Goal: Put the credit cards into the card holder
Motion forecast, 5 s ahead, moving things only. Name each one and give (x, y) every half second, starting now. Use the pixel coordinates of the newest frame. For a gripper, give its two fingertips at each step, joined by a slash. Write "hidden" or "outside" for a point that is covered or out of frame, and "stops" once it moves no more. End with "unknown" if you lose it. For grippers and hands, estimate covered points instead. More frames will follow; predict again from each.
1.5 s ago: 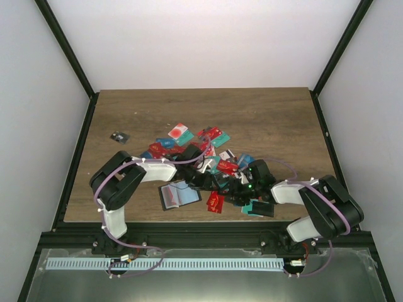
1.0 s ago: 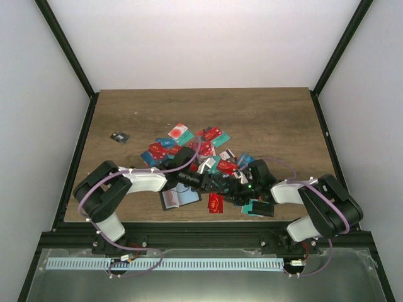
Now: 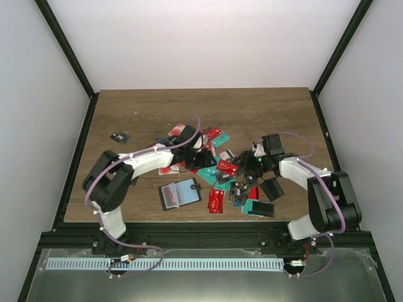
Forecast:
red VIP card: (227, 167) (227, 167) (227, 167) (227, 168) (226, 168) (224, 167) (225, 147) (221, 127) (218, 121) (208, 136) (190, 168)
robot's left gripper: (207, 165)/(216, 163) (222, 156)/(224, 156) (222, 160)/(225, 160) (223, 160)/(225, 160) (224, 162)/(226, 162) (222, 162)/(225, 162) (205, 140)/(214, 136) (207, 131)/(212, 125) (213, 123)/(214, 120) (209, 128)/(209, 127) (178, 176)/(178, 176)
robot's right gripper: (233, 162)/(241, 169) (231, 165)/(239, 172) (231, 167)/(239, 174) (230, 166)/(237, 173) (230, 166)/(235, 171) (231, 170)/(231, 170) (231, 155)/(231, 155) (229, 133)/(229, 133) (224, 130)/(224, 130) (221, 130)/(222, 138) (216, 163)/(223, 167)

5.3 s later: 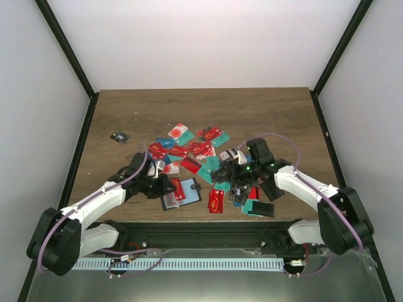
red VIP card: (178, 189) (178, 192) (179, 191) (180, 191) (182, 192) (184, 192) (186, 192) (188, 192) (192, 192) stops
robot's left gripper: (176, 189)/(176, 189) (176, 191)/(176, 191) (177, 191)/(177, 191) (179, 190)/(179, 190) (180, 191)/(180, 191) (182, 191)/(182, 191) (184, 191)/(184, 191) (185, 191)/(185, 191) (190, 190)/(190, 190) (191, 191)/(192, 189) (187, 193)/(193, 189)
robot's right gripper: (214, 175)/(222, 179) (214, 178)/(222, 182) (210, 179)/(217, 183) (203, 184)/(211, 187) (199, 183)/(206, 187) (198, 184)/(204, 187) (199, 186)/(202, 188) (199, 187)/(201, 188) (199, 188)/(201, 189) (199, 187)/(201, 188) (198, 183)/(201, 184)

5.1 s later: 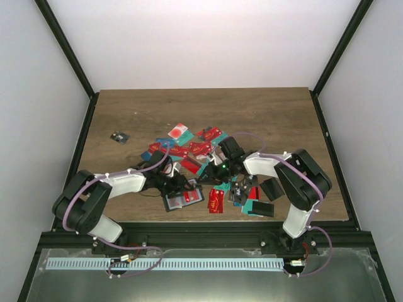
robot's left gripper: (186, 193)/(193, 189) (178, 192)/(191, 186) (175, 187)/(185, 183) (179, 192)/(181, 191) (184, 196)/(185, 196) stops
robot's right gripper: (198, 181)/(201, 183) (199, 174)/(205, 175) (204, 178)/(210, 180) (206, 186)/(212, 189) (202, 189)/(208, 192) (200, 187)/(205, 190) (194, 191)/(200, 194) (191, 193)/(196, 196) (192, 192)/(198, 194) (190, 192)/(196, 194) (186, 192)/(192, 193)

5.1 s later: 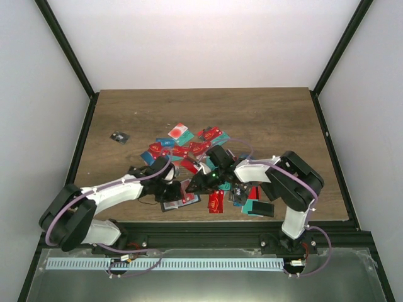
red VIP card: (186, 193) (181, 193) hidden hidden hidden (169, 197) stops
robot's left gripper: (182, 197)/(183, 197) (177, 190)/(178, 190) (162, 197)/(163, 196) (155, 200)/(158, 199) (155, 201)/(157, 200) (154, 202)/(156, 201) (160, 194)/(165, 192) (184, 180)/(189, 179) (210, 162)/(213, 162) (219, 160)/(220, 160) (222, 165)/(224, 164)
robot's right gripper: (186, 192)/(192, 193) (180, 193)/(186, 194) (160, 199)/(166, 200) (160, 188)/(165, 187) (170, 196)/(174, 196) (165, 201)/(169, 200) (175, 168)/(181, 168) (221, 171)/(229, 175) (231, 166)/(239, 171) (233, 162)/(242, 166) (231, 166)/(239, 170)

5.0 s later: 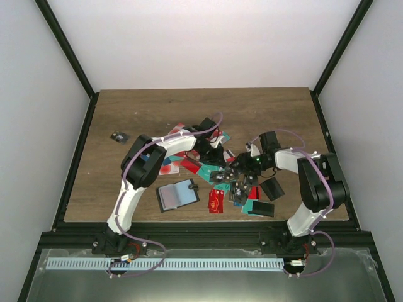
red VIP card: (215, 200) (215, 200) (215, 202) (215, 204) (215, 204) (215, 205) (214, 209) (213, 213) stops
red VIP card: (216, 202) (216, 202) (216, 204) (216, 206) (216, 206) (216, 207) (215, 211) (214, 215) stops
black VIP card: (220, 177) (216, 180) (211, 184) (207, 189) (207, 188) (207, 189) (208, 190) hidden hidden hidden hidden
black VIP card: (237, 192) (237, 192) (238, 194) (238, 198) (237, 198) hidden hidden (235, 208) (235, 208) (232, 203) (232, 203)
teal card: (224, 185) (224, 185) (223, 186) (223, 188) (223, 188) (223, 189) (223, 189) hidden hidden (224, 197) (224, 197)
robot's left gripper: (222, 165)/(224, 164) (223, 166)/(225, 166) (224, 179)/(225, 179) (222, 178)/(224, 178) (219, 178)/(221, 178) (222, 184)/(224, 184) (223, 190)/(225, 190) (226, 203)/(228, 203) (220, 197)/(223, 198) (208, 206)/(210, 207) (210, 206)/(212, 206)
robot's right gripper: (231, 166)/(239, 171) (225, 171)/(231, 177) (226, 171)/(231, 176) (231, 181)/(237, 186) (227, 196)/(235, 202) (222, 192)/(230, 200) (225, 194)/(232, 200) (226, 190)/(232, 194) (225, 202)/(233, 206) (220, 224)/(229, 227) (219, 225)/(225, 228)

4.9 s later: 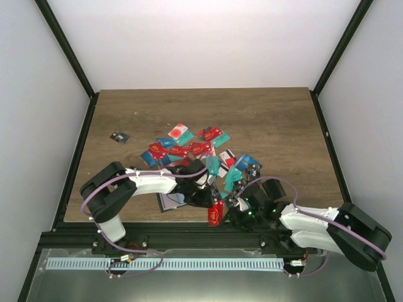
red VIP card: (215, 213) (215, 213) (215, 211) (215, 203) (216, 191) (213, 181) (214, 177) (217, 173) (205, 169) (205, 163) (207, 157)
red VIP card: (215, 214) (217, 213) (217, 212) (217, 203) (219, 190) (216, 181) (218, 177) (224, 173) (230, 177) stops
robot's left gripper: (210, 206)/(212, 206) (211, 207)/(213, 207) (212, 206)/(213, 206) (208, 188)/(213, 188) (191, 175)/(200, 173) (200, 178)/(205, 175) (207, 172)/(207, 172) (213, 168)/(213, 168) (201, 161)/(201, 161) (200, 154)/(201, 154) (201, 149)/(201, 148)
robot's right gripper: (219, 225)/(226, 228) (218, 224)/(222, 226) (218, 223)/(218, 223) (218, 216)/(218, 216) (220, 203)/(220, 203) (217, 194)/(217, 194) (217, 191)/(217, 191) (225, 177)/(230, 182) (227, 176)/(240, 183) (224, 164)/(228, 167) (225, 156)/(224, 156)

